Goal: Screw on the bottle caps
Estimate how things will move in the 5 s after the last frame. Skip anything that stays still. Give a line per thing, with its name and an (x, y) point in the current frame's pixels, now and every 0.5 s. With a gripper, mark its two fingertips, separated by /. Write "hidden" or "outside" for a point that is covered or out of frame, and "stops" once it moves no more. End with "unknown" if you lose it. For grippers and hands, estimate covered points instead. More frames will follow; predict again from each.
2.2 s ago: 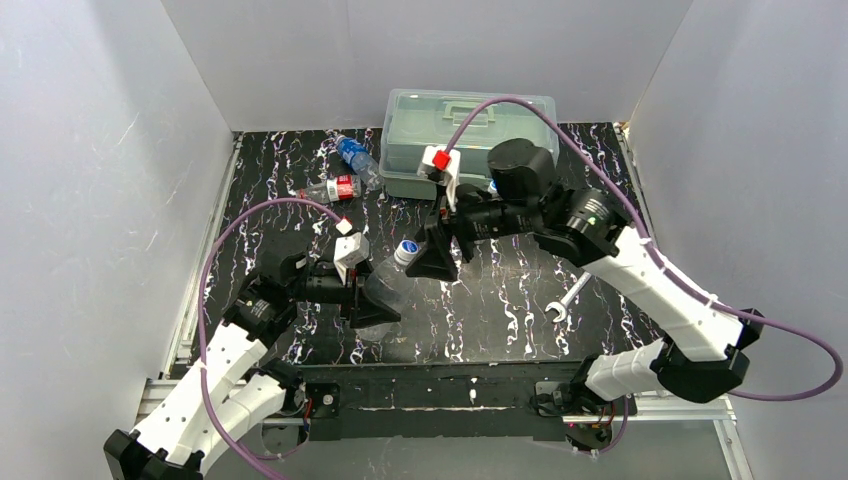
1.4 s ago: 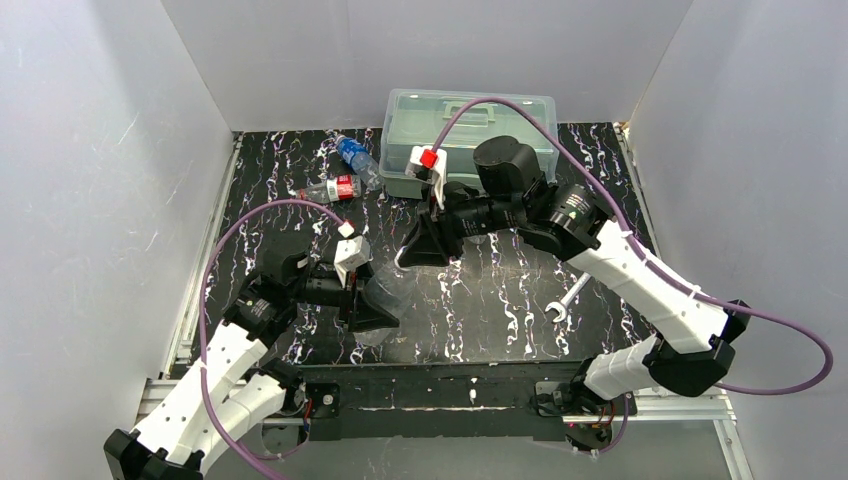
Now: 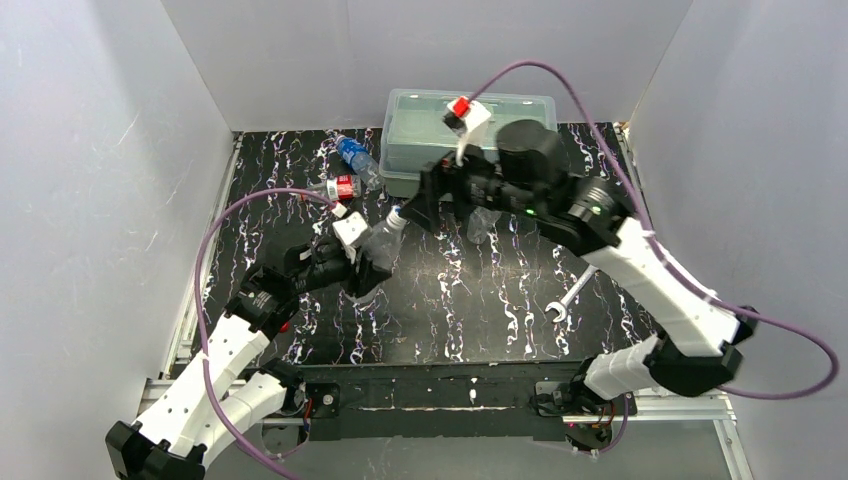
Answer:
clear unlabelled bottle: (378, 255) (386, 282) (388, 290) (386, 286) (374, 253) (372, 241) (383, 267) (390, 289) (389, 290) (383, 269) (376, 238)
robot's left gripper: (381, 258)/(391, 272) (405, 295)/(404, 311) (405, 299)/(403, 315) (401, 286)/(403, 303) (376, 242)/(388, 257) (369, 236)/(382, 250) (405, 286)/(407, 303) (407, 298)/(406, 316) (406, 298)/(406, 316) (383, 250)/(393, 266) (369, 230)/(383, 244)
robot's right gripper: (398, 210)/(429, 186) (413, 268)/(422, 231) (406, 262)/(411, 237) (400, 251)/(403, 239) (382, 210)/(393, 205) (377, 202)/(414, 191) (425, 250)/(440, 212) (409, 265)/(414, 241) (407, 262)/(409, 249) (388, 216)/(397, 209) (383, 191)/(404, 187)

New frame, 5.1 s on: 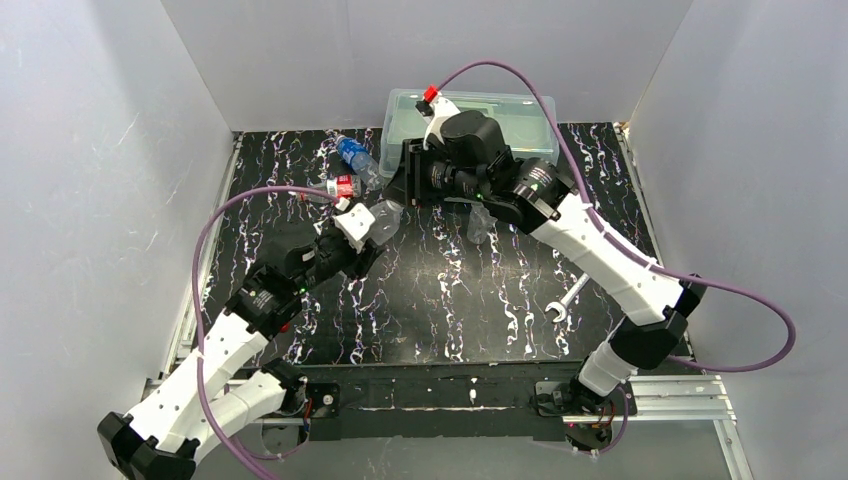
clear unlabelled bottle: (375, 232) (378, 248) (390, 272) (394, 284) (391, 278) (385, 261) (379, 243) (381, 238) (388, 236) (411, 226) (428, 214)
robot's left gripper: (369, 231)/(383, 245) (383, 252)/(394, 268) (405, 282)/(409, 299) (410, 293)/(412, 310) (411, 294)/(412, 311) (399, 271)/(406, 286) (380, 238)/(393, 252) (383, 240)/(396, 255) (374, 233)/(403, 263) (339, 234)/(379, 251) (319, 237)/(363, 246)
robot's right gripper: (385, 191)/(398, 188) (403, 186)/(441, 172) (428, 222)/(451, 202) (423, 252)/(434, 234) (417, 250)/(422, 239) (405, 230)/(413, 222) (390, 215)/(413, 207) (388, 211)/(408, 204) (394, 207)/(407, 203) (424, 194)/(436, 189) (428, 186)/(439, 182)

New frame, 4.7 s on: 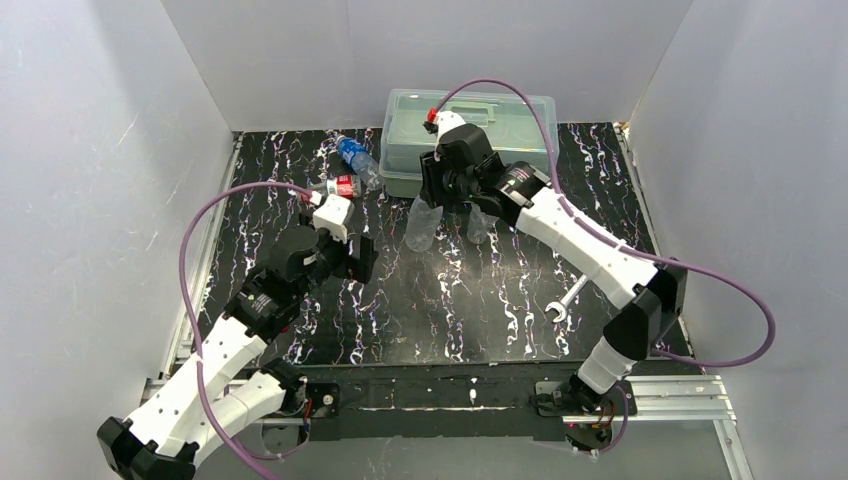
blue-label bottle: (358, 160) (358, 160) (358, 160) (358, 160) (358, 160) (358, 160) (356, 162) (352, 166) (335, 155) (298, 166) (275, 167)
red-label bottle: (333, 190) (333, 190) (333, 190) (333, 190) (333, 190) (333, 190) (317, 199) (304, 208) stops
robot's left gripper: (337, 234)/(378, 250) (319, 237)/(362, 246) (320, 239)/(363, 247) (321, 239)/(363, 247) (322, 240)/(364, 241) (308, 211)/(335, 180) (329, 155)/(352, 127) (338, 171)/(362, 153) (342, 165)/(356, 157) (316, 131)/(335, 126) (265, 169)/(287, 163)
robot's right gripper: (424, 193)/(437, 188) (428, 186)/(439, 182) (424, 187)/(444, 179) (422, 190)/(447, 179) (414, 188)/(447, 176) (415, 162)/(451, 150) (431, 157)/(469, 146) (436, 171)/(474, 159) (437, 175)/(474, 162) (432, 179)/(468, 165) (369, 242)/(399, 223)

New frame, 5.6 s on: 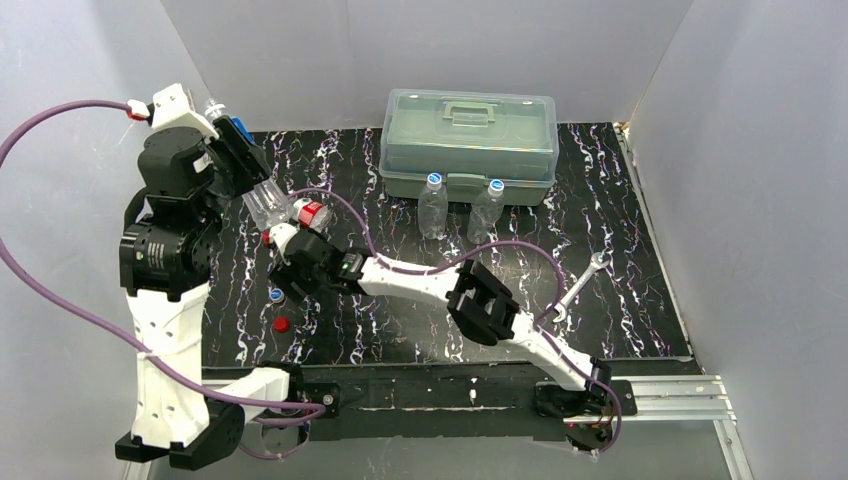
blue-label bottle: (248, 168) (247, 169) (247, 170) (252, 176) (274, 192) (316, 187) (334, 196) (358, 226) (385, 227) (394, 224) (399, 224)
robot's left gripper: (233, 160)/(257, 149) (232, 156)/(256, 145) (231, 160)/(255, 149) (236, 167)/(260, 156) (264, 183)/(287, 175) (320, 179)/(342, 182) (328, 186)/(348, 196) (373, 219)/(384, 235) (399, 215)/(408, 232) (406, 210)/(414, 228) (408, 212)/(416, 229)
robot's right gripper: (287, 291)/(307, 267) (273, 295)/(290, 273) (268, 304)/(282, 282) (264, 303)/(275, 284) (278, 296)/(285, 286) (348, 280)/(357, 272) (391, 261)/(402, 255) (447, 182)/(458, 181) (439, 153)/(444, 155) (427, 162)/(431, 164) (420, 166)/(425, 168)

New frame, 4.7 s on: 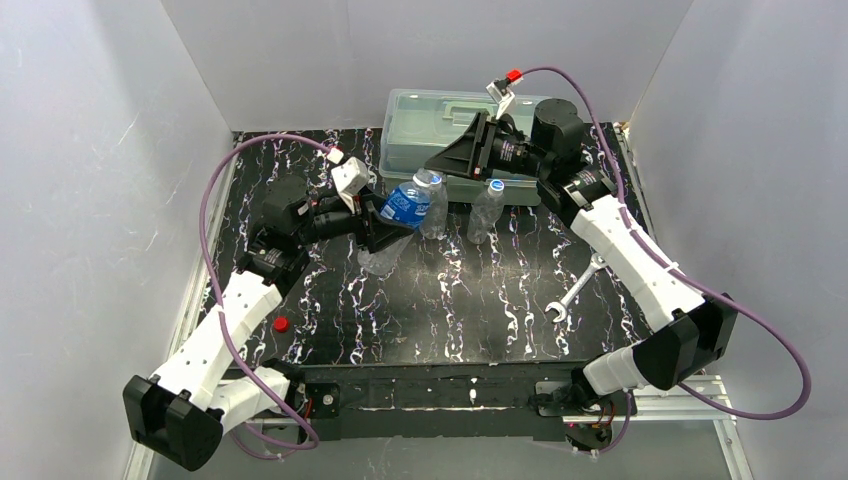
blue-label bottle: (396, 223) (400, 225) (400, 235) (401, 250) (399, 249) (399, 247) (398, 247) (391, 249) stops
robot's left gripper: (406, 211)/(414, 228) (408, 212)/(416, 229) (410, 223)/(416, 239) (408, 237)/(416, 254) (404, 234)/(414, 250) (405, 233)/(414, 249) (403, 235)/(412, 251) (397, 237)/(408, 252) stops
robot's right gripper: (427, 162)/(431, 164) (420, 166)/(425, 168) (411, 178)/(418, 177) (394, 205)/(403, 202) (396, 199)/(405, 197) (400, 193)/(409, 193) (402, 182)/(411, 183) (404, 177)/(412, 178) (409, 181)/(417, 181) (405, 189)/(414, 188) (404, 190)/(414, 189)

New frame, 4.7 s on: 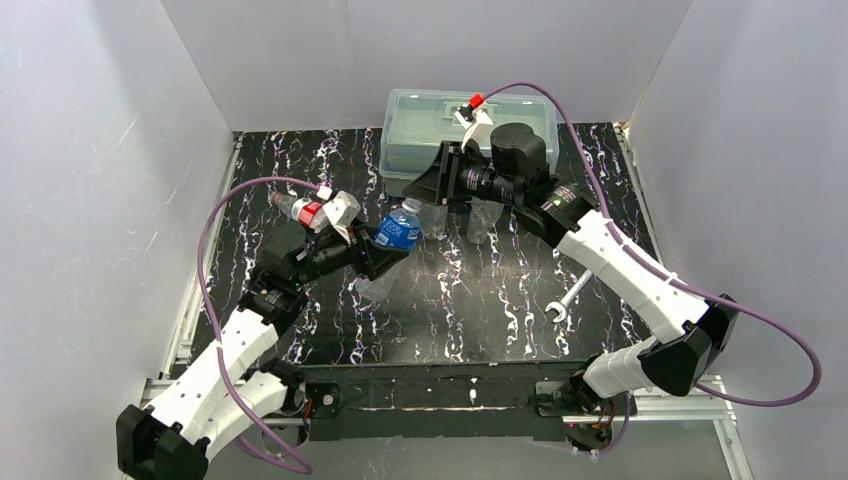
blue-label bottle: (388, 251) (387, 251) (387, 252) (386, 248) (382, 245) (378, 245) (376, 243) (373, 241) (373, 241) (383, 253) (382, 254)
blue and white cap: hidden hidden hidden hidden hidden hidden hidden (385, 191) (386, 191) (400, 207) hidden
robot's left gripper: (397, 236)/(407, 250) (396, 236)/(406, 251) (395, 237)/(406, 251) (393, 232)/(404, 246) (387, 228)/(399, 242) (381, 227)/(394, 242) (379, 225)/(392, 240) (376, 222)/(390, 238) (381, 229)/(393, 245) (392, 239)/(402, 256) (392, 237)/(402, 254)
robot's right gripper: (405, 189)/(414, 189) (404, 190)/(414, 189) (403, 192)/(413, 191) (398, 187)/(408, 185) (385, 184)/(396, 181) (379, 189)/(391, 185) (374, 199)/(388, 194) (367, 215)/(398, 204) (404, 208)/(437, 188) (398, 187)/(418, 170) (375, 202)/(395, 182)

